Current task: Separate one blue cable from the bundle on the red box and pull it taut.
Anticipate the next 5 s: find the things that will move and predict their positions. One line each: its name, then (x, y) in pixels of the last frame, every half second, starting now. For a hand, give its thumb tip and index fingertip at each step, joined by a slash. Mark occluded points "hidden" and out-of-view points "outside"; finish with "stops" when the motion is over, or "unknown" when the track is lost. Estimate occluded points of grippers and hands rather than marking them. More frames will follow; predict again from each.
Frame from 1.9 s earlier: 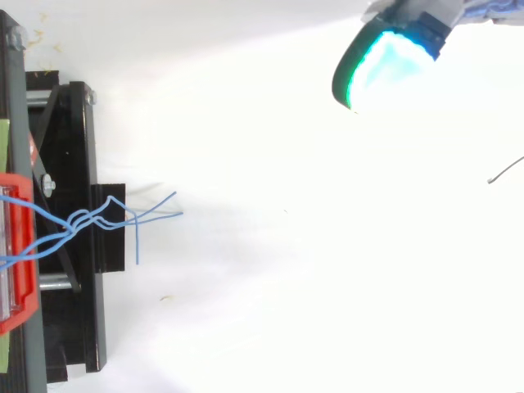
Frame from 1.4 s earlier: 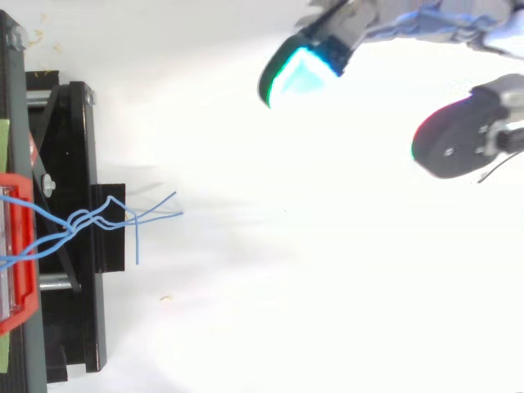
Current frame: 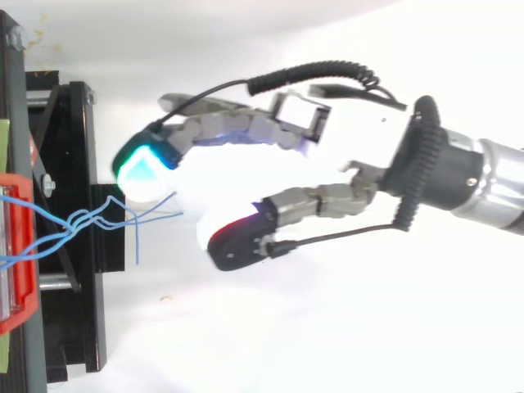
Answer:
blue cable: (82, 219) (82, 219) (82, 219) (82, 229) (81, 242) (86, 248) (99, 251) (113, 252) (112, 235) (120, 242) (127, 255)
blue cable: (87, 226) (87, 226) (87, 226) (85, 236) (83, 248) (90, 251) (100, 253) (112, 253) (115, 238) (111, 247) (117, 266)
blue cable: (85, 226) (85, 226) (85, 226) (87, 234) (89, 249) (90, 262) (93, 271) (104, 269) (108, 246) (113, 252) (120, 271)
robot hand: (205, 239)/(136, 192) (170, 239)/(106, 188) (135, 239)/(77, 185) (133, 269)/(75, 219) (130, 289)/(73, 242) (123, 299)/(76, 261) (125, 310)/(85, 272) (134, 315)/(106, 274) (120, 294)/(92, 256) (129, 278)/(111, 263) (147, 297)/(129, 281)

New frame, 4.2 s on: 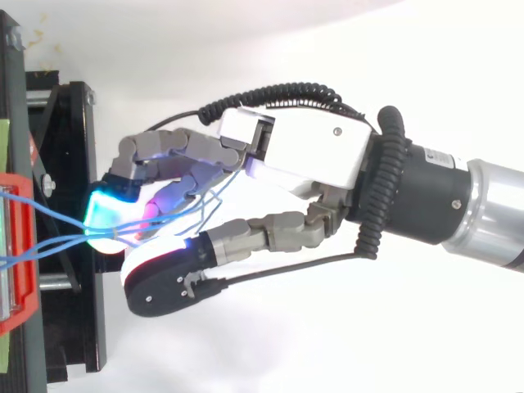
blue cable: (120, 226) (120, 252) (133, 257) (126, 267) (125, 274) (125, 280) stops
blue cable: (118, 232) (106, 258) (124, 272) (120, 284) (115, 292) (111, 300) (107, 303) (108, 304) (110, 305) (84, 293) (68, 285)
blue cable: (113, 238) (113, 261) (124, 278) (121, 290) (120, 297) (120, 304) (118, 309) (119, 312) (120, 316) (117, 319) (117, 321)
robot hand: (126, 275)/(105, 245) (131, 280)/(115, 275) (157, 308)/(138, 286) (155, 307)/(142, 297) (152, 311)/(142, 304) (150, 315)/(141, 311) (144, 319)/(138, 314) (151, 328)/(139, 318) (161, 340)/(141, 323) (151, 340)/(141, 324) (151, 344)/(144, 326)

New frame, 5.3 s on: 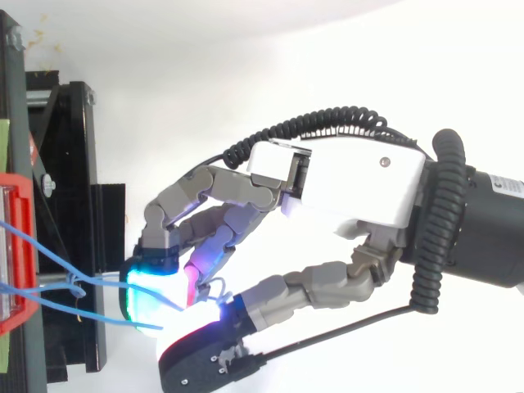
blue cable: (123, 285) (136, 301) (131, 273) (136, 264) (140, 256) (144, 247) (146, 240) (148, 233) stops
blue cable: (67, 285) (67, 285) (65, 284) (68, 281) (70, 279) (72, 276) (74, 275) stops
blue cable: (118, 321) (131, 291) (75, 298) (76, 302) (76, 306) (76, 309) (71, 308) (66, 307) stops
robot hand: (161, 349)/(149, 328) (170, 359)/(149, 327) (159, 324)/(162, 318) (180, 308)/(186, 301) (202, 292)/(210, 285) (223, 278)/(232, 271) (241, 275)/(247, 267) (260, 271)/(263, 263) (267, 269)/(269, 261) stops

